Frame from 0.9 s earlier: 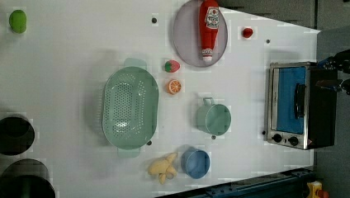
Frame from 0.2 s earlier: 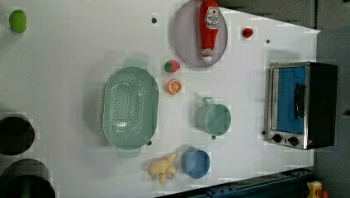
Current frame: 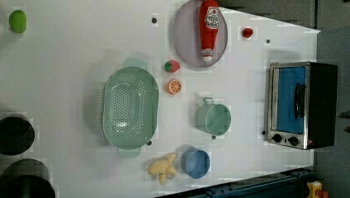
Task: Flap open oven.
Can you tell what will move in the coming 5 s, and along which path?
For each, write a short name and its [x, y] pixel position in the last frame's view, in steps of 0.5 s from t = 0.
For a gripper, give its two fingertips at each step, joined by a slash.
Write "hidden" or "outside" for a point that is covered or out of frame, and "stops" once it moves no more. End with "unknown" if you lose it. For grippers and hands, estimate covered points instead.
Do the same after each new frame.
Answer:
blue oven door with black handle: [290, 100] [290, 100] [290, 100] [290, 100] [290, 100] [290, 100] [289, 100] [286, 100] [279, 100] [266, 99] [261, 99]
black robot gripper: [343, 130]/[339, 115] [339, 124]/[336, 116] [337, 114]/[335, 111] [326, 108]/[324, 106] [312, 105]/[310, 104] [301, 103]/[299, 102] [298, 103]/[296, 102] [289, 102]/[287, 100] [274, 101]/[272, 99] [255, 102]/[252, 101] [248, 100]/[246, 97]

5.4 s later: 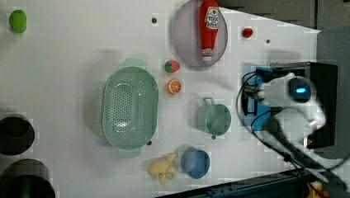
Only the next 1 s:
black robot gripper: [248, 93]/[246, 89] [269, 87]/[267, 83] [284, 105]/[283, 100]

